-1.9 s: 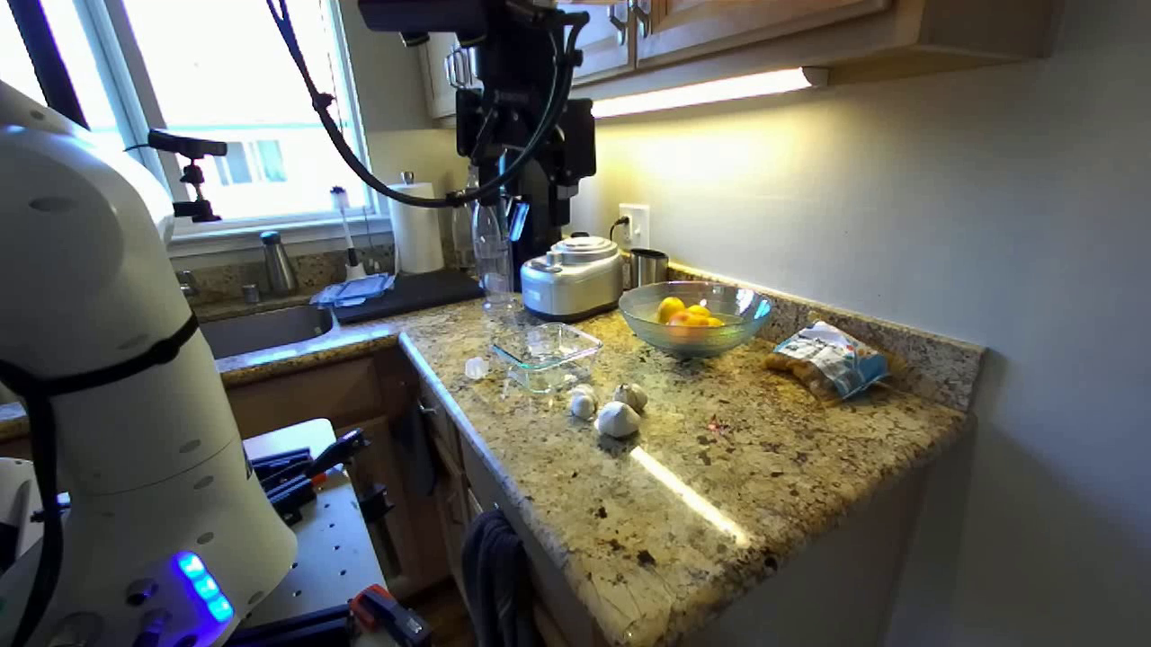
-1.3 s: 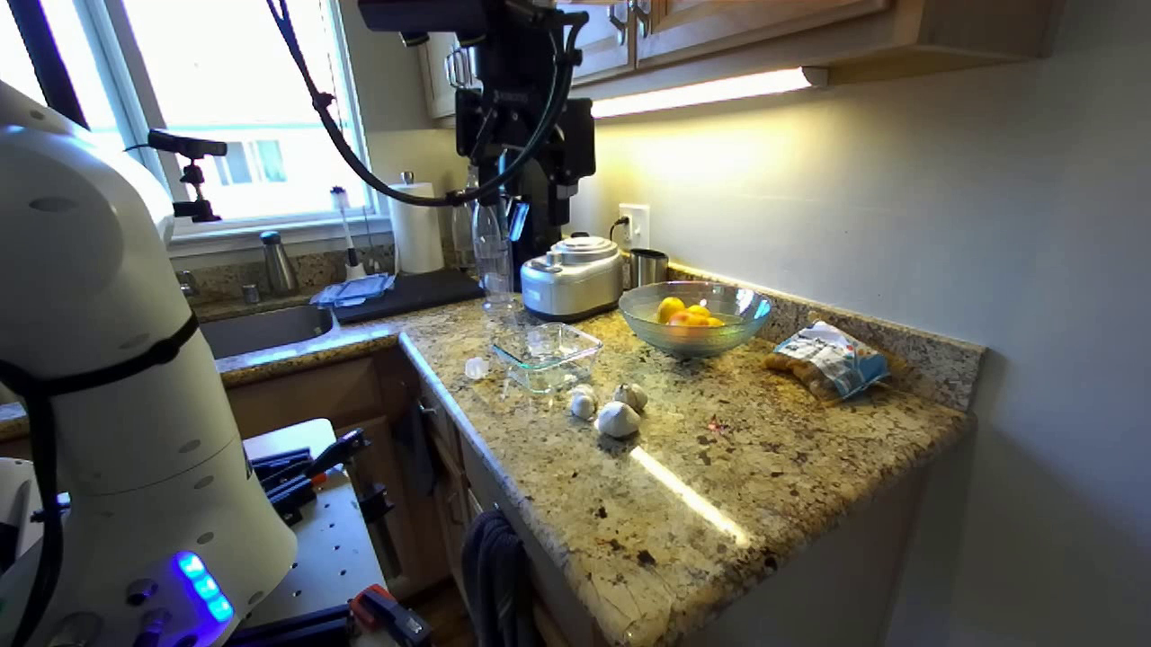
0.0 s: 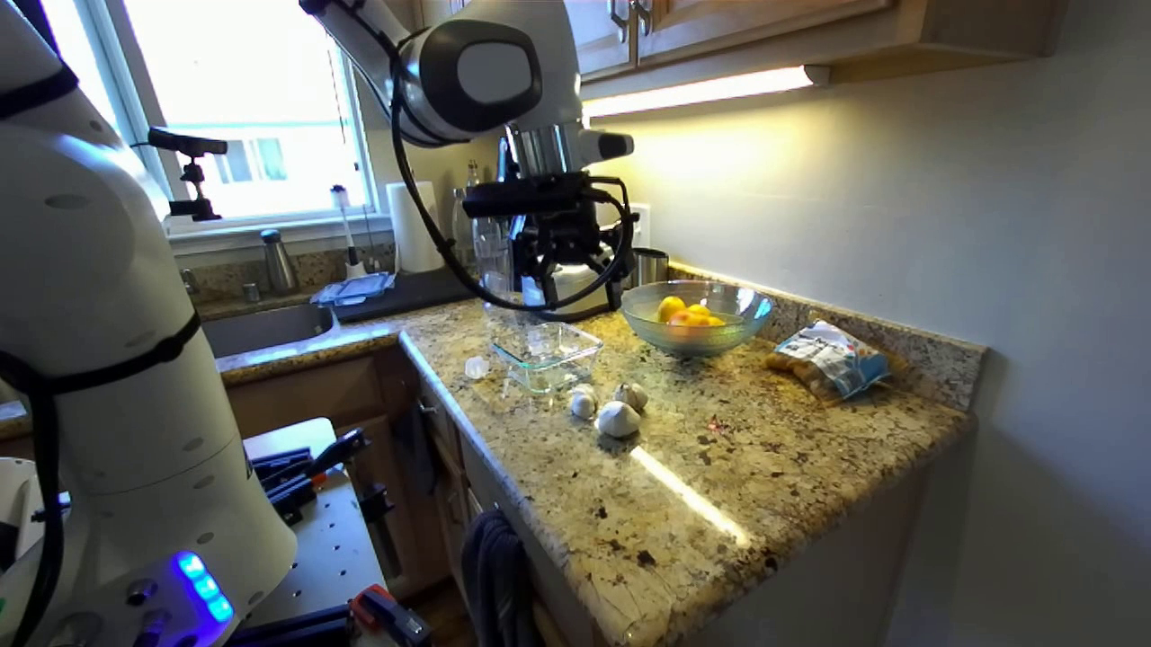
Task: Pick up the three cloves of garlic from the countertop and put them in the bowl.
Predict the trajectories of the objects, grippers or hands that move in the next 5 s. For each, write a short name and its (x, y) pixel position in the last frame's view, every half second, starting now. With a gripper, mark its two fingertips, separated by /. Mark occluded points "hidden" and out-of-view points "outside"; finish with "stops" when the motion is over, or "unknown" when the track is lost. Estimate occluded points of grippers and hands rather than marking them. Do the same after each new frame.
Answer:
large white garlic bulb: (617, 419) (617, 419) (617, 419) (617, 419) (617, 419) (617, 419) (619, 413) (621, 407) (618, 388) (600, 333) (567, 329)
gripper: (614, 306)/(557, 306) (615, 309)/(557, 308) (611, 324)/(554, 322) (618, 354)/(561, 350) (630, 381)/(576, 377) (643, 402)/(589, 399) (646, 419)/(597, 416) (640, 424)/(604, 421) (647, 393)/(610, 392) (625, 336)/(588, 339) (574, 319)/(541, 324)

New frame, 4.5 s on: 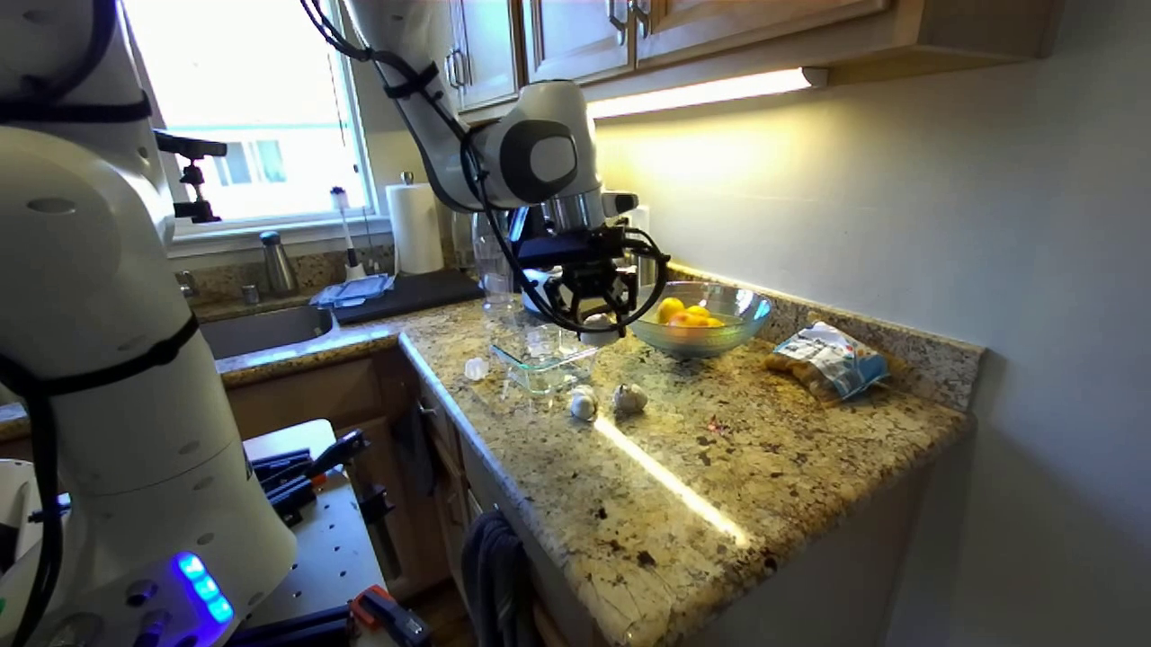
large white garlic bulb: (599, 329) (565, 329) (530, 329) (538, 345) (541, 354) stops
gripper: (622, 333)/(586, 337) (571, 319)/(538, 324) (547, 332)/(516, 336) (552, 343)/(521, 349) (565, 349)/(527, 356) (575, 331)/(530, 338) (603, 307)/(555, 311) (654, 318)/(603, 322) (650, 360)/(602, 356) (640, 385)/(596, 375) (639, 397)/(607, 389)

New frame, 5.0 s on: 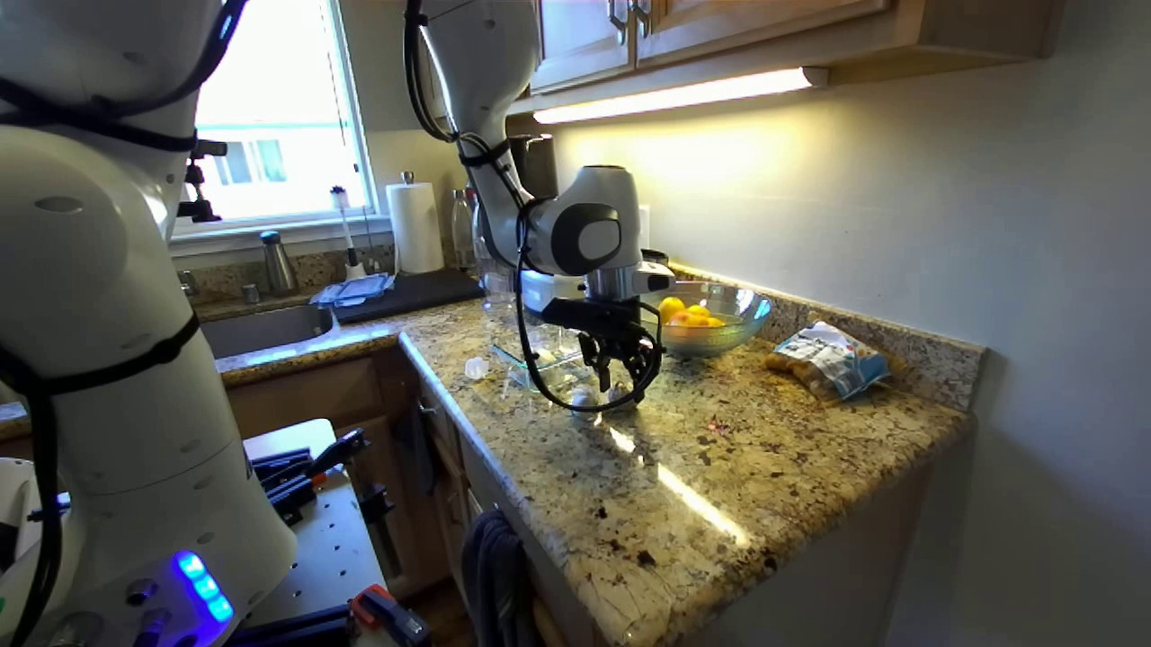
off-white garlic bulb: (628, 399) (623, 397) (618, 364) (600, 329) (576, 308) (564, 326) (555, 343) (559, 354) stops
gripper: (639, 397)/(607, 389) (636, 400)/(615, 394) (634, 382)/(613, 377) (618, 330)/(597, 327) (584, 316)/(563, 314) (564, 337)/(543, 335) (567, 350)/(546, 350) (573, 345)/(533, 346) (579, 327)/(531, 324) (609, 320)/(559, 318) (617, 340)/(565, 336)

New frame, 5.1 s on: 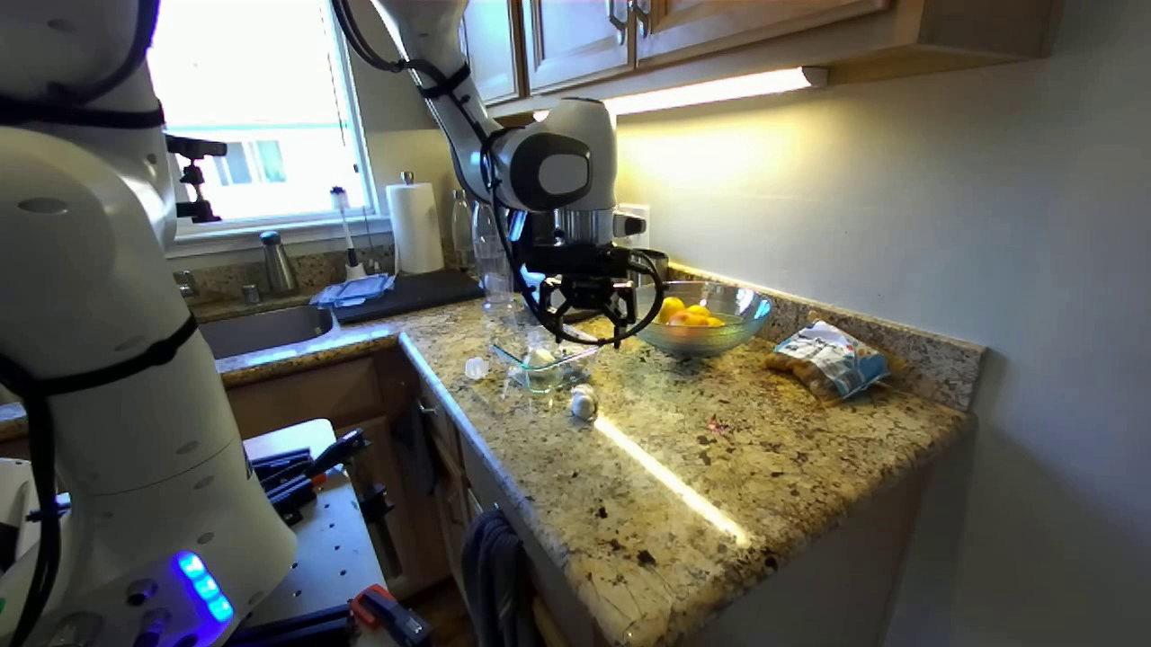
small white garlic bulb: (581, 404) (581, 404) (581, 404) (583, 405) (590, 403) (593, 376) (589, 345) (565, 324) (543, 316) (544, 330) (547, 345)
gripper: (616, 345)/(563, 341) (616, 365)/(564, 363) (616, 395)/(563, 393) (612, 404)/(568, 402) (605, 410)/(581, 408) (608, 397)/(585, 396) (609, 348)/(586, 349) (575, 329)/(553, 330) (554, 323)/(533, 325) (555, 334)/(536, 336) (564, 334)/(535, 339)

